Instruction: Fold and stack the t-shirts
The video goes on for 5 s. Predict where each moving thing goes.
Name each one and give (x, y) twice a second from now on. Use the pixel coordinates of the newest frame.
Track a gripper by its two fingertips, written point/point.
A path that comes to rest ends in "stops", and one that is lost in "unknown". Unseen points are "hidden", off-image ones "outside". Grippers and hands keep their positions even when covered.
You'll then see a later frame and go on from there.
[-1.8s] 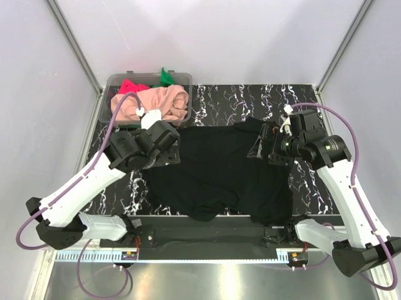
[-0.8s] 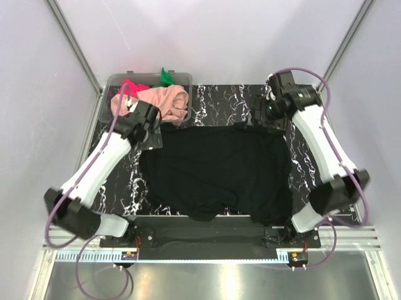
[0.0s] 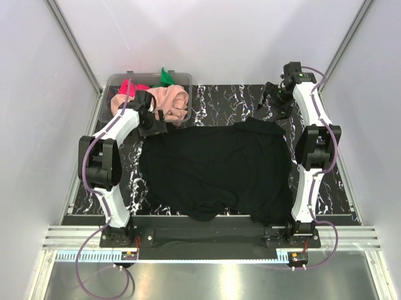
robot's left gripper: (145, 140)/(164, 135) (146, 136)/(164, 130) (146, 135)/(163, 129) (146, 135)/(163, 129) (147, 138)/(163, 133) (149, 134)/(160, 131) (155, 134)/(155, 134) (155, 134)/(155, 134) (151, 124)/(151, 124) stops
robot's right gripper: (257, 111)/(274, 119) (252, 111)/(268, 118) (250, 111)/(265, 118) (250, 111)/(265, 119) (249, 115)/(264, 122) (250, 113)/(264, 121) (250, 113)/(264, 121) (250, 112)/(265, 120) (255, 113)/(270, 120) (264, 119)/(280, 126) (267, 120)/(284, 126)

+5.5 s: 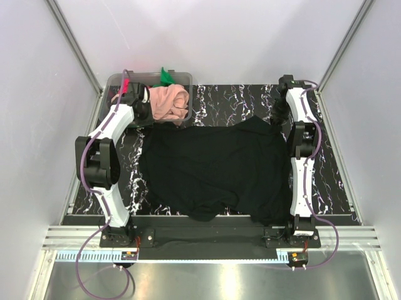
black t-shirt: (219, 169) (219, 169) (219, 168) (219, 166) (218, 164) (217, 164) (218, 166) (218, 169) (219, 175) stops
robot's left gripper: (151, 126)/(151, 126) (150, 125)/(150, 125) (150, 124)/(150, 124) (148, 118)/(148, 118) (138, 115)/(138, 115) (138, 118)/(138, 118) (137, 126)/(137, 126) (139, 134)/(139, 134) (139, 143)/(139, 143) (140, 138)/(140, 138) (143, 158)/(143, 158)
robot's right gripper: (272, 126)/(274, 127) (273, 128)/(273, 128) (278, 115)/(278, 115) (277, 111)/(278, 111) (279, 102)/(279, 102) (279, 109)/(279, 109) (281, 111)/(282, 111) (281, 120)/(282, 121) (276, 136)/(277, 137) (276, 133)/(276, 133) (275, 150)/(276, 150)

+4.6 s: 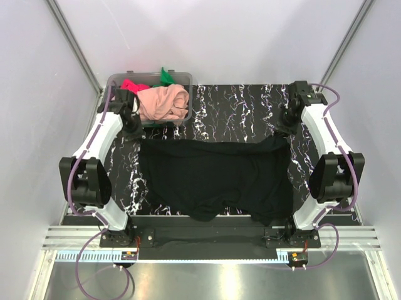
robot's left gripper: (141, 142)/(141, 142) (142, 159)/(142, 159) (138, 159)/(138, 159) (141, 153)/(141, 153) (134, 149)/(134, 149) (135, 155)/(135, 155) (135, 161)/(135, 161) (129, 155)/(140, 150) (138, 142)/(149, 137) (148, 148)/(159, 145) (149, 159)/(159, 155)
robot's right gripper: (275, 136)/(276, 137) (276, 151)/(276, 151) (281, 158)/(282, 158) (280, 157)/(281, 157) (287, 153)/(288, 153) (287, 156)/(287, 156) (286, 162)/(287, 162) (281, 147)/(295, 154) (276, 127)/(290, 136) (269, 141)/(283, 149) (267, 149)/(280, 156)

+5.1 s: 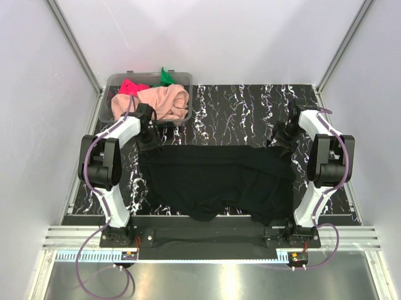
robot's left gripper: (149, 156)/(160, 152) (149, 152)/(160, 149) (150, 153)/(160, 150) (152, 154)/(155, 153) (154, 154)/(154, 154) (154, 152)/(154, 152) (154, 144)/(154, 144) (154, 145)/(154, 145) (147, 138)/(154, 136) (147, 150)/(154, 148) (153, 151)/(153, 151)
robot's right gripper: (267, 148)/(280, 156) (264, 150)/(277, 157) (263, 152)/(275, 158) (273, 154)/(278, 155) (276, 156)/(276, 156) (275, 156)/(275, 156) (274, 148)/(274, 148) stops

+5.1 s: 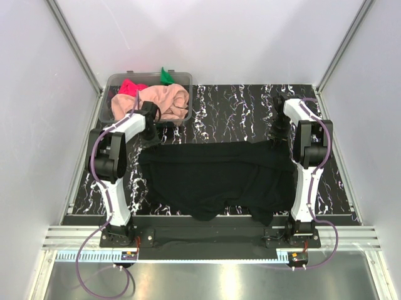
black t-shirt: (221, 177) (220, 175) (220, 174) (220, 174) (220, 174) (220, 174) (220, 174) (219, 171) (219, 167) stops
robot's left gripper: (153, 151)/(153, 151) (154, 145)/(154, 145) (152, 140)/(152, 140) (152, 141)/(152, 141) (151, 143)/(151, 143) (152, 142)/(152, 142) (152, 143)/(152, 143) (152, 140)/(152, 140) (152, 135)/(152, 135) (148, 136)/(159, 134) (144, 126)/(160, 123)
robot's right gripper: (274, 148)/(274, 148) (273, 145)/(273, 145) (271, 137)/(271, 137) (276, 135)/(276, 135) (269, 150)/(276, 152) (273, 147)/(281, 149) (276, 151)/(276, 151) (277, 146)/(277, 146) (275, 133)/(275, 133) (273, 133)/(273, 133) (277, 110)/(282, 112)

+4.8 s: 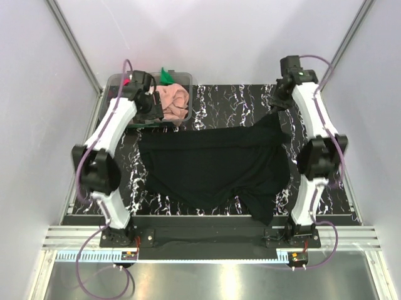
robot's left gripper: (145, 122)/(160, 119) (131, 158)/(149, 155) (137, 187)/(155, 184) (149, 187)/(167, 183) (149, 184)/(165, 176) (140, 195)/(157, 187) (142, 192)/(157, 184) (136, 196)/(151, 187) (146, 190)/(146, 190) (140, 187)/(140, 187) (134, 186)/(134, 186)
robot's right gripper: (273, 109)/(276, 110) (281, 131)/(289, 135) (275, 181)/(283, 185) (267, 181)/(275, 185) (267, 152)/(276, 155) (267, 149)/(276, 152) (266, 148)/(275, 152) (265, 149)/(274, 152) (265, 148)/(274, 152) (264, 148)/(272, 151) (262, 147)/(270, 151)

